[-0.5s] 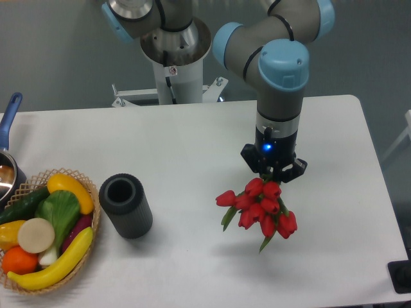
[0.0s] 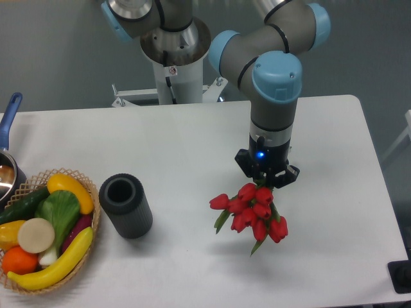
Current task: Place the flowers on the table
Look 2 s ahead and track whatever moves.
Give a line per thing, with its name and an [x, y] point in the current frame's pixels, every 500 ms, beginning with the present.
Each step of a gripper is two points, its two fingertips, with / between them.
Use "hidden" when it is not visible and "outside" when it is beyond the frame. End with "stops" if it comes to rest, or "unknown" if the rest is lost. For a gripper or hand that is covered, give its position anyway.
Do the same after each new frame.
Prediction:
bunch of red tulips: [258, 201] [245, 212] [238, 226] [236, 232] [236, 232]
gripper: [264, 191]/[263, 190] [250, 204]/[248, 203] [249, 222]/[241, 218] [279, 227]/[245, 211] [308, 217]/[273, 200]

